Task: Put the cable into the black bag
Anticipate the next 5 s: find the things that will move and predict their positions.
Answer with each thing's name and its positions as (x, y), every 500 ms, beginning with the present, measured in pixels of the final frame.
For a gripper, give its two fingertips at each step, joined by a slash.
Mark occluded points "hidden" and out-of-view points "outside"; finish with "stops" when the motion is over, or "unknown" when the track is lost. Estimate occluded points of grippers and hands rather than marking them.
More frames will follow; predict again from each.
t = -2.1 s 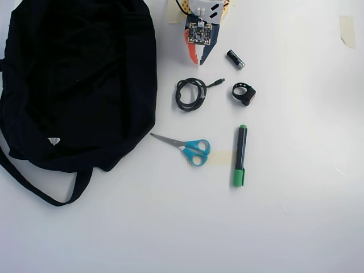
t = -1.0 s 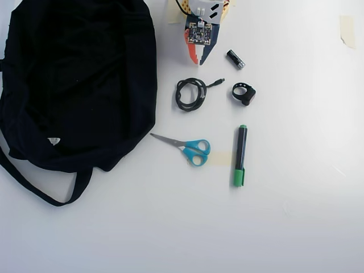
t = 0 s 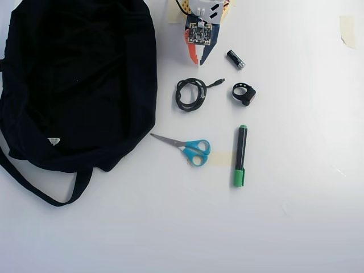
gripper: (203, 65)/(203, 65) (202, 73)/(202, 73) (216, 94)/(216, 94) (223, 127)/(223, 127) (233, 160)/(233, 160) (234, 161)/(234, 161) (222, 145)/(222, 145) (221, 100)/(221, 100) (215, 82)/(215, 82) (213, 79)/(205, 89) (212, 85)/(201, 97)

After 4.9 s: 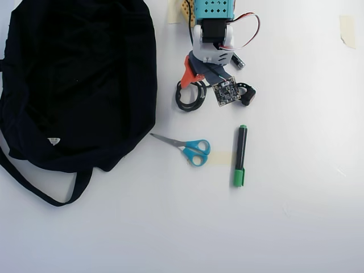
coiled black cable: (194, 94) (194, 94) (195, 92) (197, 89) (198, 86) (199, 83) (198, 78) (178, 71) (136, 55) (94, 39) (92, 53)
gripper: (211, 86)/(200, 98) (213, 83)/(203, 95) (212, 85)/(203, 97) (212, 86)/(212, 87) (213, 88)/(212, 88) (215, 87)/(215, 88) (215, 82)/(215, 82) (203, 85)/(203, 86) (183, 92)/(183, 92) (114, 73)/(114, 73) (95, 72)/(89, 69)

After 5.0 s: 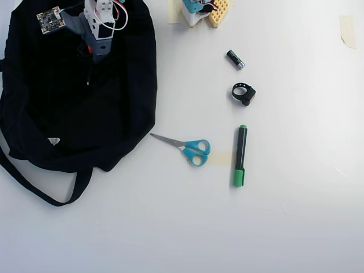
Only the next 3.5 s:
gripper: (95, 72)/(89, 69) (179, 97)/(166, 97) (207, 74)/(207, 74) (213, 67)/(213, 67) (214, 69)/(214, 69) (213, 65)/(213, 65) stops

